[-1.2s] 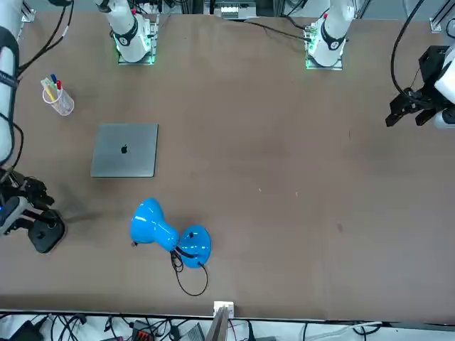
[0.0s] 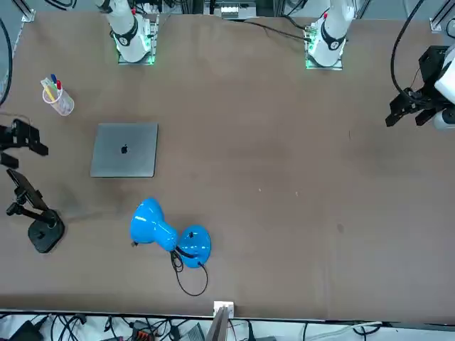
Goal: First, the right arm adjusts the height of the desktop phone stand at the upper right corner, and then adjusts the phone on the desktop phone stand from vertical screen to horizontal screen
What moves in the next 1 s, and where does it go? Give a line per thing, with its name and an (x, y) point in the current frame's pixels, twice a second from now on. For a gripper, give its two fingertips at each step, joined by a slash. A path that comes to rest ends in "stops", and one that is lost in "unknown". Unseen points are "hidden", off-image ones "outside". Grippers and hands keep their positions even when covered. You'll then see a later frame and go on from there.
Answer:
left gripper: (47, 153)/(17, 166) (50, 127)/(19, 136) (60, 98)/(31, 105)

